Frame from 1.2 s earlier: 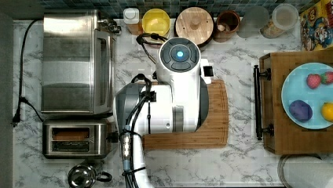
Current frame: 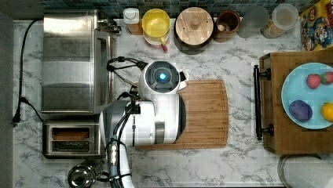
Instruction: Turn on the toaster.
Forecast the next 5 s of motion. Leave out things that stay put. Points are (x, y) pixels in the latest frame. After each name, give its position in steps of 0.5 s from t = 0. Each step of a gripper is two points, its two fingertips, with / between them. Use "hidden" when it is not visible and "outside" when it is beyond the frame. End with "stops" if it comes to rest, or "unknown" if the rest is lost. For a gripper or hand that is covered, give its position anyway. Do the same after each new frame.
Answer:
gripper: (150, 100)/(146, 98) (142, 123)/(137, 122) (130, 129)/(125, 129) (117, 134)/(112, 135) (118, 135)/(113, 136) (121, 135)/(116, 136) (117, 137)/(113, 138) (118, 139)/(114, 139) (120, 137)/(115, 137) (121, 134)/(117, 134) (121, 134)/(116, 134)

